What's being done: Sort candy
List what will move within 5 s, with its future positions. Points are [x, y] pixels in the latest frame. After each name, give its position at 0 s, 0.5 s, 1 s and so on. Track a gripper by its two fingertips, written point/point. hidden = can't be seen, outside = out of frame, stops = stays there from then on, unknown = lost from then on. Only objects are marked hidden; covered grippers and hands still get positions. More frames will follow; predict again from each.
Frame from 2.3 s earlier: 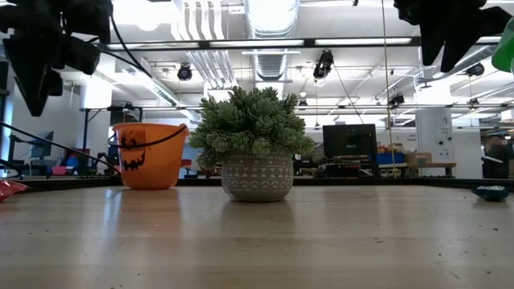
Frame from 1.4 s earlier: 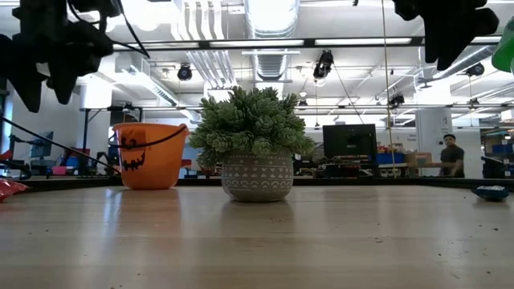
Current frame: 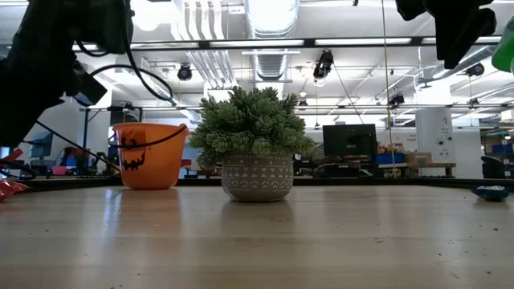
red candy packet: [6, 189] [6, 189] [6, 189] [7, 188] [9, 186] [23, 166] [57, 119] [92, 81] [134, 78] [154, 95] hidden
robot's left gripper: outside/[7, 146] outside outside outside outside outside [30, 132]/[30, 132] [99, 79]/[99, 79] [142, 74]/[142, 74] [154, 93]/[154, 93] [157, 98]/[158, 97]
robot's right gripper: [445, 57]/[451, 65] [446, 55]/[454, 64] [443, 52]/[452, 62] [436, 48]/[447, 59] [432, 41]/[444, 54] [431, 42]/[443, 55] [430, 42]/[442, 55] [428, 46]/[440, 58] [418, 50]/[430, 61] [404, 55]/[416, 65] [406, 66]/[416, 74]

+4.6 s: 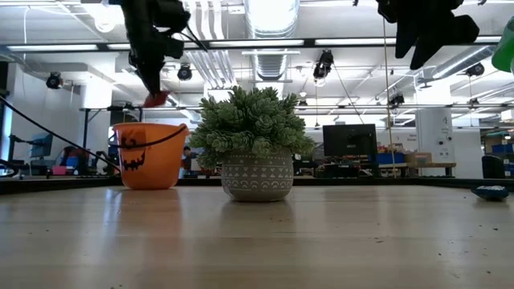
blue candy packet: [491, 193] [491, 193] [491, 193] [491, 193] [492, 193] [493, 193] [495, 193] [495, 191] [444, 136] [415, 51] hidden
robot's left gripper: [156, 97]/[156, 96] [156, 99]/[158, 98] [154, 90]/[155, 88] [154, 68]/[155, 66] [153, 66]/[154, 64] [154, 67]/[154, 65] [154, 67]/[154, 65] [154, 67]/[154, 65] [154, 67]/[154, 65] [147, 69]/[148, 68] [131, 71]/[131, 71]
robot's right gripper: [402, 56]/[415, 66] [415, 72]/[425, 78] [446, 87]/[466, 88] [459, 116]/[487, 113] [465, 143]/[498, 140] [479, 172]/outside [491, 201]/outside [509, 203]/[512, 203] [442, 149]/[444, 150] [400, 62]/[401, 63] outside

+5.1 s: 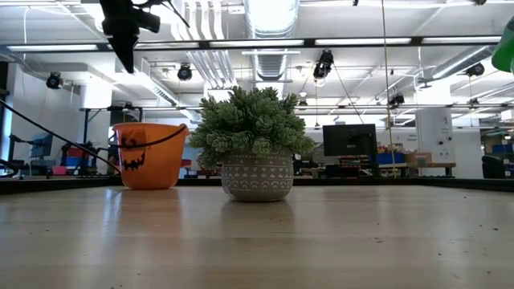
robot's left gripper: [130, 71]/[130, 72] [130, 72]/[131, 72] [131, 72]/[132, 71] [121, 72]/[125, 72] [117, 70]/[128, 64] [92, 58]/[104, 48] [40, 47]/[52, 35] outside outside outside outside

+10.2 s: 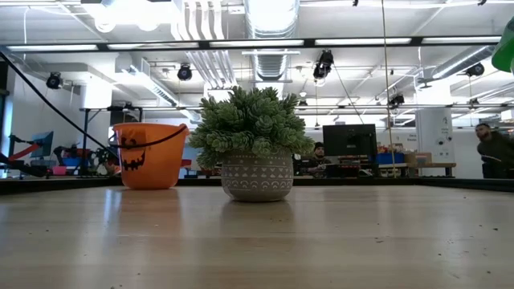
red candy packet: hidden hidden [35, 55] [124, 72] [143, 92] [155, 93] hidden hidden hidden hidden hidden
robot's left gripper: outside outside [34, 57]/[34, 57] [130, 72]/[130, 72] [144, 91]/[144, 91] [154, 103]/[154, 103] [165, 76]/[165, 76] [151, 78]/[152, 79] [138, 42]/[139, 38] [130, 40]/[128, 31] [129, 22]/[123, 11]
robot's right gripper: outside outside outside/[464, 10] [403, 30]/[420, 40] [383, 55]/[398, 60] [381, 68]/[395, 71] [381, 68]/[395, 71] [382, 68]/[395, 71] [372, 65]/[384, 69] [348, 54]/[361, 61] [342, 49]/[355, 58]

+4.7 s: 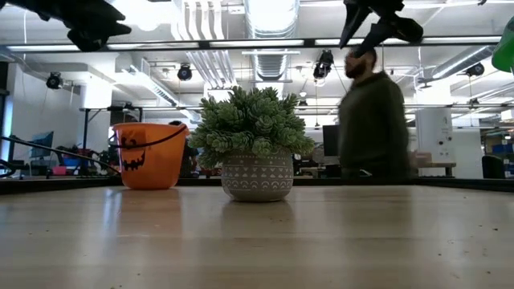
robot's left gripper: [131, 31]/[128, 22] [134, 28]/[128, 18] [145, 47]/[139, 38] [147, 79]/[143, 72] [142, 70]/[136, 63] [139, 68]/[132, 60] [138, 70]/[132, 61] [138, 71]/[131, 63] [136, 68]/[128, 59] stops
robot's right gripper: [342, 50]/[355, 58] [342, 49]/[355, 58] [341, 53]/[354, 61] [340, 56]/[353, 64] [341, 57]/[353, 65] [320, 6]/[327, 17] outside outside outside outside outside

